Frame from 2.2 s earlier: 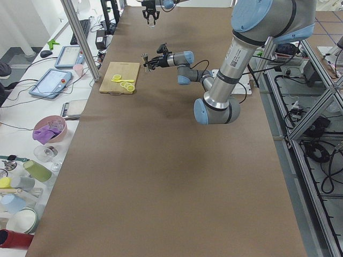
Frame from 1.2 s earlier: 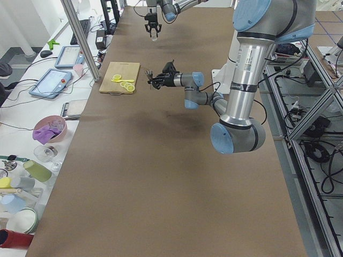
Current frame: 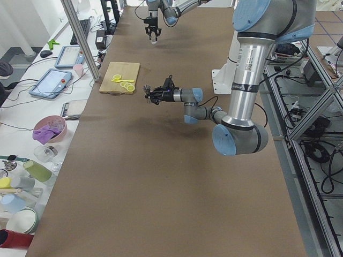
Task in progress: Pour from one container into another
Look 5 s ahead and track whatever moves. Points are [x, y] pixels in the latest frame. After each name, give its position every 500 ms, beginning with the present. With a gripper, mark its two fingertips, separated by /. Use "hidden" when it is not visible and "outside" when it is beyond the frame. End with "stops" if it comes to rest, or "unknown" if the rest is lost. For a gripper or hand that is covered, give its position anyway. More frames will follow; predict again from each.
small clear glass: [153, 40] [154, 41] [156, 42] [162, 45] [168, 48] [168, 49] stops
robot's right gripper: [157, 42]/[152, 41] [157, 44]/[152, 43] [160, 44]/[154, 43] [167, 46]/[162, 45] [171, 51]/[166, 50] [173, 53]/[167, 51] [174, 52]/[167, 50] [178, 47]/[169, 45] [175, 40]/[166, 37] [170, 32]/[163, 28] [168, 28]/[164, 23]

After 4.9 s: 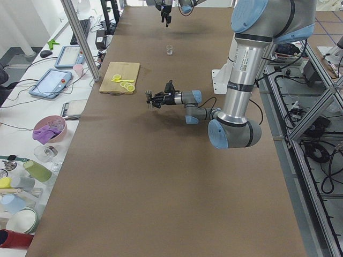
robot's left gripper: [147, 102]/[148, 100] [147, 103]/[148, 101] [147, 103]/[148, 101] [147, 103]/[148, 102] [148, 104]/[148, 102] [147, 105]/[149, 101] [147, 106]/[150, 101] [148, 107]/[152, 99] [153, 108]/[156, 99] [165, 103]/[169, 94] [167, 92]/[171, 84]
robot's right gripper: [168, 28]/[164, 24] [168, 26]/[167, 21] [170, 20]/[171, 16] [173, 19]/[174, 15] [173, 19]/[174, 15] [174, 21]/[175, 16] [171, 21]/[173, 16] [172, 19]/[173, 14] [171, 19]/[172, 13] stops

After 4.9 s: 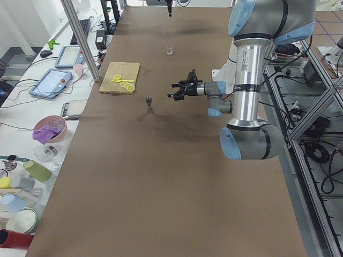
robot's left gripper: [167, 96]/[171, 87] [161, 85]/[166, 77] [151, 79]/[155, 72] [141, 84]/[147, 76] [137, 99]/[143, 89] [135, 125]/[140, 111] [142, 165]/[146, 147] [155, 183]/[159, 163] stops

